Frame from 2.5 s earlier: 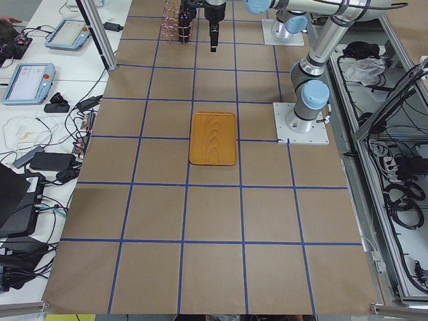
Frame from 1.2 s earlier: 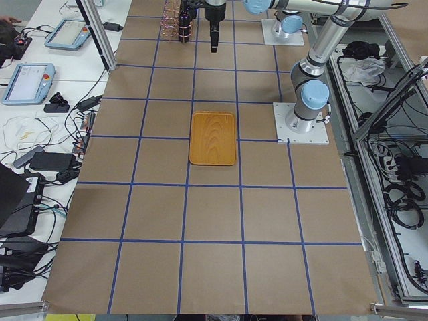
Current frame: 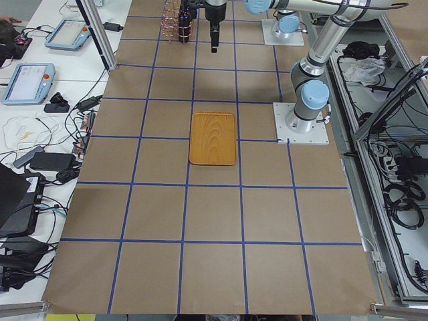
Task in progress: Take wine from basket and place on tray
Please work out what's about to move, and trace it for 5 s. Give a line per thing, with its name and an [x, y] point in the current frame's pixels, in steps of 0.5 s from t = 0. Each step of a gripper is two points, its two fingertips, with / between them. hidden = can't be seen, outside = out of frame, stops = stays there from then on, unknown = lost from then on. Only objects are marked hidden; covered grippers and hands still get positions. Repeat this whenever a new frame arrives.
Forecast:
dark wine bottle: [186, 15] [186, 12] [186, 9] [192, 3] [209, 15] [213, 35] [217, 49] [224, 57] [231, 66] stops
robot's right gripper: outside outside outside outside outside [210, 19]/[212, 15] [223, 33]/[224, 30] [233, 44]/[234, 40] [235, 47]/[235, 40] [230, 40]/[231, 31] [215, 13]/[216, 5]

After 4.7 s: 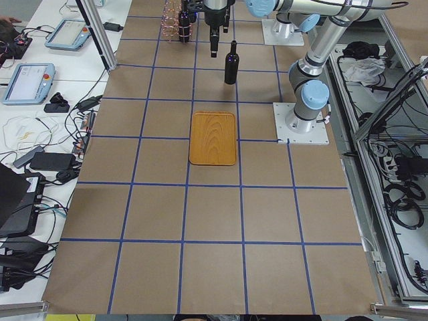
dark wine bottle: [231, 66] [231, 66] [231, 66] [231, 66] [231, 66] [231, 66] [231, 66] [230, 65] [227, 64] [223, 63] [216, 71]
robot's left gripper: [214, 57]/[214, 44] [214, 51]/[216, 37] [223, 42]/[226, 30] [226, 44]/[230, 32] [229, 50]/[233, 39] [232, 54]/[235, 44] [233, 54]/[236, 46] [235, 52]/[237, 46] [236, 51]/[237, 46] [234, 48]/[236, 44] [217, 53]/[219, 49]
robot's right gripper: [225, 30]/[226, 22] [210, 4]/outside outside outside outside outside outside outside outside outside outside

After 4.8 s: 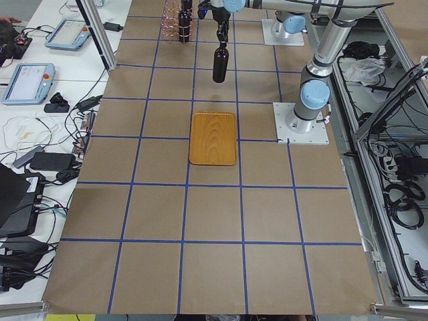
dark wine bottle: [221, 62] [206, 87] [208, 104] [211, 119] [212, 124] stops
robot's left gripper: [224, 47]/[226, 43] [209, 71]/[211, 66] [211, 95]/[213, 90] [213, 107]/[215, 102] [213, 112]/[215, 103] [211, 107]/[216, 92] [217, 89]/[220, 74] [215, 68]/[217, 54] [215, 54]/[217, 41] [216, 49]/[218, 36] [216, 49]/[218, 36]

